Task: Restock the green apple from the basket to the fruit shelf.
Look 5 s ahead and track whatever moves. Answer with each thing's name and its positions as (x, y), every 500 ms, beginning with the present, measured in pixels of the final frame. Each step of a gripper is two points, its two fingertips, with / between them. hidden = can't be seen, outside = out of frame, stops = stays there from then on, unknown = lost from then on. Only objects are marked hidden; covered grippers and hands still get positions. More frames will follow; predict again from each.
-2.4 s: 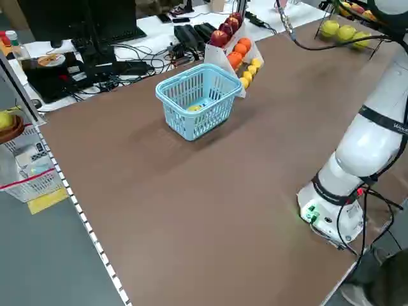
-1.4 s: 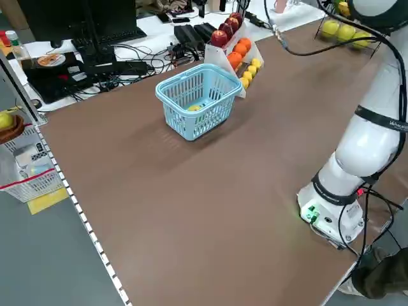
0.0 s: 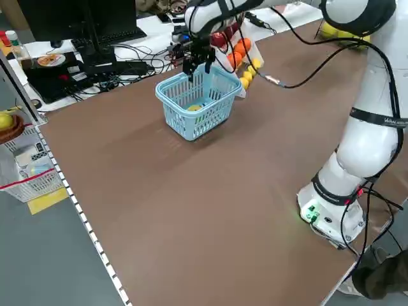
green apple: (194, 113) (194, 113) (194, 113) (194, 113) (195, 112) (196, 112) (199, 100) (212, 68) (240, 45) (272, 33) (305, 21)
robot gripper: (191, 82)/(208, 73) (190, 94)/(206, 85) (189, 107)/(205, 98) (188, 113)/(204, 104) (188, 114)/(203, 106) (189, 115)/(203, 107) (190, 103)/(205, 94) (202, 71)/(219, 62) (230, 50)/(246, 41) (263, 40)/(279, 31) (296, 31)/(311, 21)

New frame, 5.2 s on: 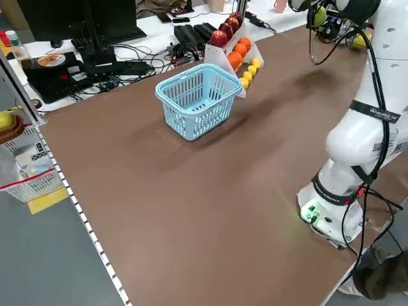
green apple: (318, 16) (318, 22) (321, 24) (325, 25) (327, 21) (327, 15) (328, 11) hidden hidden hidden hidden
robot gripper: (310, 27)/(324, 17) (310, 31)/(325, 22) (312, 33)/(329, 25) (317, 34)/(335, 25) (306, 27)/(325, 19) (292, 19)/(311, 10) (277, 13)/(296, 4) (256, 15)/(275, 6) (236, 16)/(255, 8) (219, 17)/(239, 10) (220, 14)/(239, 6)

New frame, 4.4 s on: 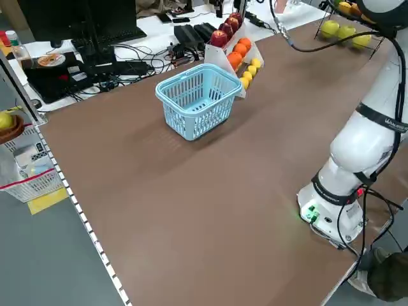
robot gripper: (219, 18)/(238, 10) (220, 14)/(239, 7) (220, 11)/(239, 4) (220, 7)/(240, 1) stops

